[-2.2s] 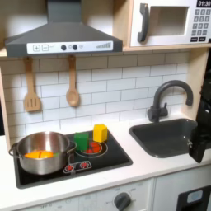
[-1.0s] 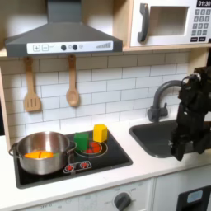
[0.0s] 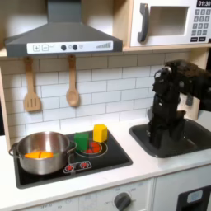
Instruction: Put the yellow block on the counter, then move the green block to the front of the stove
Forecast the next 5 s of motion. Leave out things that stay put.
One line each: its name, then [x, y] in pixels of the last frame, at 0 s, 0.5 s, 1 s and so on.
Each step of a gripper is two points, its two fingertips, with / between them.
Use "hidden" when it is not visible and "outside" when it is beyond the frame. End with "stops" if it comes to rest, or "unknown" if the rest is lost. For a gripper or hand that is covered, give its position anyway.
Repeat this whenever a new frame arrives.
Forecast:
gripper: [156, 146]/[171, 139] [160, 139]/[175, 133] [153, 135]/[168, 128] [148, 132]/[162, 125] [140, 130]/[154, 123] [139, 130]/[153, 123] [139, 130]/[153, 123] [134, 132]/[147, 125] [125, 124]/[137, 118] [115, 116]/[126, 110] [112, 115]/[122, 109]

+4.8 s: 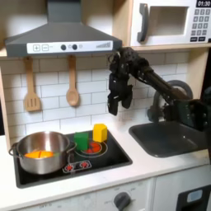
gripper: [112, 114]/[122, 108] [111, 116]/[121, 111] [111, 118]/[122, 112] [113, 118]/[125, 111] [103, 120]/[114, 114] [99, 119]/[109, 112] [96, 121]/[106, 115] [97, 128]/[107, 122] [97, 127]/[107, 121] [96, 129]/[106, 123] [95, 132]/[105, 126]

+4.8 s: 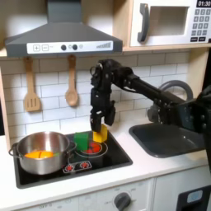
gripper: [95, 131]/[105, 125] [98, 133]/[107, 127] [97, 132]/[106, 126] [95, 130]/[103, 124] [94, 132]/[103, 127] [94, 136]/[103, 130] [96, 135]/[102, 131] [95, 136]/[101, 132] [94, 137]/[101, 132] [95, 134]/[102, 129] [97, 133]/[104, 128]

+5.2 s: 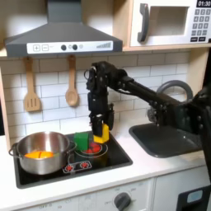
yellow block: [101, 133] [108, 136] [114, 140] [109, 135] [100, 132] [103, 136] [107, 140] [111, 142] [115, 142] [119, 140] [125, 137]
gripper: [98, 135]/[105, 130] [104, 137]/[112, 132] [110, 141]/[119, 136] [107, 137]/[115, 132] [96, 134]/[104, 128] [98, 138]/[107, 133] [104, 141]/[113, 136] [106, 145]/[115, 139] [112, 143]/[121, 137] [115, 142]/[124, 136] [122, 139]/[131, 134]

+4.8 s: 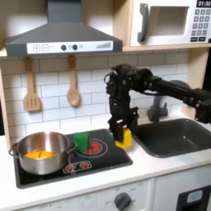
yellow block: [124, 138] [128, 135] [129, 131] [124, 126] [122, 125] [122, 127] [121, 127] [121, 129] [120, 132] stops
gripper: [119, 140]/[128, 135] [126, 138]/[135, 132] [124, 133]/[133, 127] [120, 128]/[128, 123] [118, 127]/[125, 122] [118, 128]/[126, 123] [117, 129]/[125, 124] [116, 132]/[124, 127] [116, 133]/[124, 128] [114, 136]/[124, 130] [114, 137]/[124, 131]

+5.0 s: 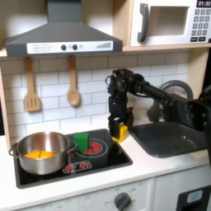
gripper: [114, 137]/[124, 131] [115, 130]/[125, 124] [115, 127]/[125, 121] [117, 131]/[128, 125] [117, 133]/[129, 126] [117, 136]/[129, 129] [119, 140]/[131, 133] [122, 142]/[134, 135] [119, 140]/[131, 133] [113, 138]/[125, 131] [106, 137]/[117, 130]

